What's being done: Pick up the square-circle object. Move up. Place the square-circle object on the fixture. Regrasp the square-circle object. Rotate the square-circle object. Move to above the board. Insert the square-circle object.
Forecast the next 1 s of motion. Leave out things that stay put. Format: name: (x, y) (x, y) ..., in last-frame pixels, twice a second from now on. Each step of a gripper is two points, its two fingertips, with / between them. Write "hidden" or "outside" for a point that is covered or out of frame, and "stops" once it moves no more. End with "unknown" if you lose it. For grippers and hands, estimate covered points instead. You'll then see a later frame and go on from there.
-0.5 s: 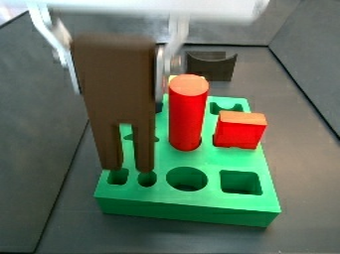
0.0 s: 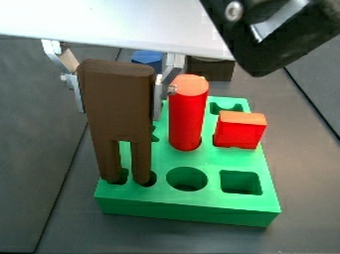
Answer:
brown two-pronged square-circle object: (118, 120) (123, 123) (134, 143)
gripper: (143, 113)/(107, 110) (147, 117)/(112, 113) (155, 138)/(122, 134)

